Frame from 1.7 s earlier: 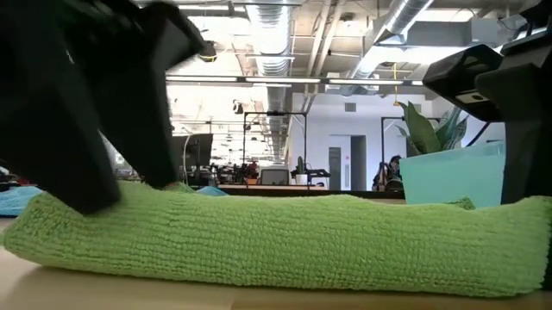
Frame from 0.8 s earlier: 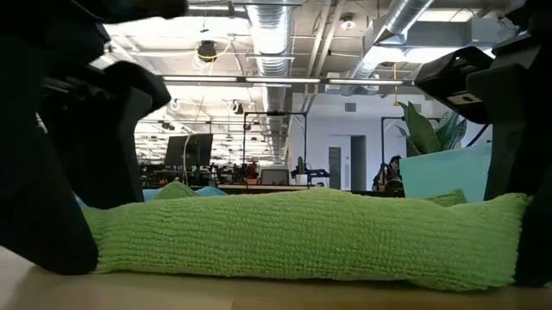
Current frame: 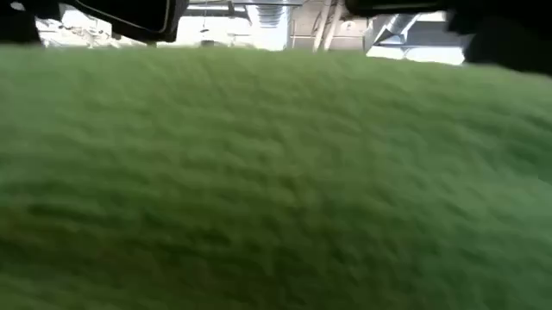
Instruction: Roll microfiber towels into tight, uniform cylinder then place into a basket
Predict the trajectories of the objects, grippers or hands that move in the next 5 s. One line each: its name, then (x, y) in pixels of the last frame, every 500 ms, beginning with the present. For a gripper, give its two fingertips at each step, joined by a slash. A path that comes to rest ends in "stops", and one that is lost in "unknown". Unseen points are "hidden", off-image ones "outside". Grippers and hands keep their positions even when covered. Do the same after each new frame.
green microfiber towel: (276, 189) (241, 211) (208, 225) (195, 221) (207, 216) (219, 217) (231, 218) (244, 223) (258, 229) (260, 231) (210, 212)
left gripper: (0, 224)/(0, 207) (0, 229)/(0, 212) (0, 238)/(0, 219) (0, 240)/(0, 220) (0, 229)/(0, 209) (0, 219)/(0, 194) (0, 209)/(0, 179) (33, 176)/(46, 158) (74, 138)/(103, 135) (47, 183)/(87, 174) (7, 219)/(29, 202)
right gripper: (550, 207)/(550, 194) (478, 222)/(460, 205) (407, 226)/(395, 209) (382, 219)/(385, 205) (407, 217)/(394, 203) (416, 209)/(397, 199) (424, 202)/(400, 195) (454, 206)/(418, 197) (489, 213)/(440, 201) (500, 216)/(446, 202) (411, 185)/(398, 179)

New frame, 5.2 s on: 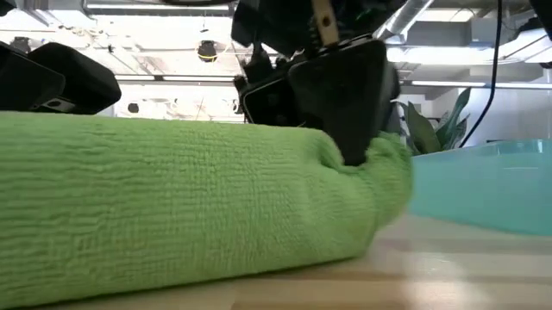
green microfiber towel: (177, 200) (171, 201) (165, 203) (160, 205) (160, 205) (164, 207) (172, 211) (185, 221) (185, 220) (181, 215) (178, 210)
left gripper: (0, 215)/(9, 198) outside outside outside outside outside (0, 238)/(35, 210) (0, 243)/(53, 224) (1, 242)/(50, 225) (9, 240)/(49, 225) (16, 237)/(48, 224)
right gripper: (354, 164)/(367, 164) (344, 177)/(360, 174) (335, 190)/(353, 184) (326, 203)/(347, 194) (327, 203)/(348, 194) (327, 202)/(348, 194) (327, 203)/(349, 195) (329, 211)/(353, 198) (328, 213)/(362, 193) (332, 172)/(361, 158) (336, 131)/(361, 122)

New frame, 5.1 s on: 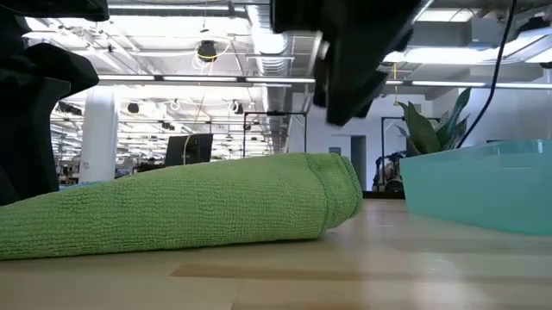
green microfiber towel: (177, 209) (177, 209) (176, 210) (175, 213) (173, 216) (172, 217) (171, 216) (165, 213) (160, 209) (160, 209) (164, 222)
left gripper: (17, 237)/(48, 224) (17, 237)/(48, 224) (18, 236)/(48, 224) (19, 236)/(48, 223) (21, 235)/(48, 222) (22, 234)/(48, 222) (24, 222)/(53, 211) (39, 159)/(78, 153) (53, 96)/(103, 95) (155, 175)/(167, 164) (145, 224)/(155, 217)
right gripper: (337, 123)/(361, 115) (271, 115)/(283, 107) (232, 127)/(238, 118) (235, 168)/(241, 158) (238, 210)/(244, 198) (239, 226)/(246, 214) stops

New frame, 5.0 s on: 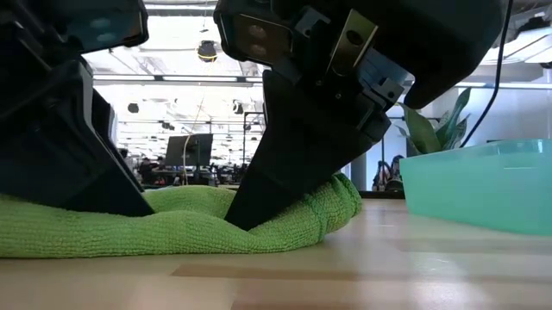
green microfiber towel: (164, 222) (164, 222) (162, 221) (160, 220) (160, 220) (162, 220) (165, 219) (168, 219) (169, 218) (175, 215) (190, 208)
left gripper: (145, 224)/(155, 217) (136, 224)/(147, 217) (91, 215)/(110, 201) (31, 207)/(58, 186) (0, 214)/(20, 195) (11, 221)/(27, 198) (30, 224)/(47, 198) (45, 228)/(62, 200) (45, 236)/(60, 207) stops
right gripper: (236, 226)/(243, 214) (233, 226)/(241, 214) (230, 226)/(238, 213) (227, 226)/(235, 213) (226, 226)/(235, 213) (227, 226)/(236, 213) (228, 226)/(237, 213) (229, 226)/(238, 214) (233, 223)/(241, 210) (271, 186)/(277, 175) (336, 102)/(334, 94)

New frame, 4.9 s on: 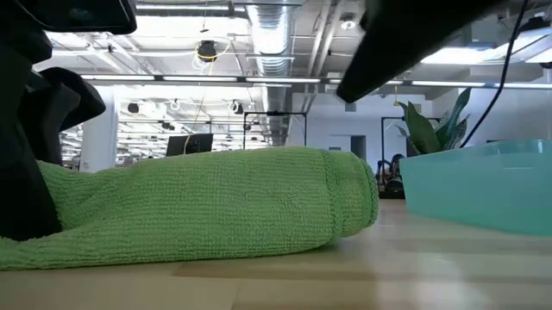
green microfiber towel: (190, 208) (190, 208) (190, 208) (203, 207) (216, 206) (241, 179) (379, 62) (457, 69) (480, 83) (496, 115) (500, 134)
left gripper: (45, 236)/(60, 207) (45, 236)/(60, 207) (45, 236)/(60, 207) (67, 229)/(79, 199) (89, 222)/(97, 191) (135, 188)/(136, 159) (304, 68)/(292, 52) (405, 58)/(384, 50) (431, 69)/(413, 66) (461, 105)/(442, 102) (464, 137)/(446, 133)
right gripper: (345, 99)/(343, 91) (298, 116)/(297, 105) (271, 107)/(270, 138) (303, 155)/(287, 152) (335, 203)/(304, 165) (382, 214)/(332, 153) (505, 75)/(479, 56) (545, 88)/(522, 73) (550, 102)/(533, 91) (550, 138)/(550, 129) (550, 156)/(550, 147)

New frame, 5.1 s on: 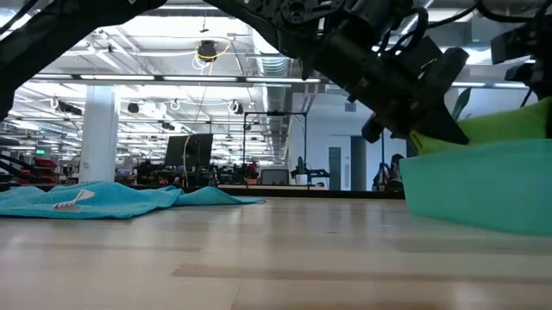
green microfiber towel: (500, 138) (499, 157) (495, 172) (493, 181) stops
left gripper: (465, 143)/(447, 139) (461, 160)/(443, 155) (464, 165)/(440, 161) (442, 118)/(419, 113) (404, 33)/(388, 29) (381, 79)/(368, 78) (377, 92)/(364, 92) (378, 92)/(366, 91) (369, 88)/(357, 87) (353, 82)/(342, 82) (340, 77)/(329, 77)
right gripper: (550, 159)/(550, 151) (550, 179)/(550, 170) (550, 190)/(550, 179) (550, 193)/(550, 182) (550, 191)/(550, 181) (550, 201)/(550, 189) (550, 202)/(550, 191) (550, 196)/(550, 186) (550, 191)/(549, 182) (550, 190)/(544, 181) (550, 189)/(540, 181)

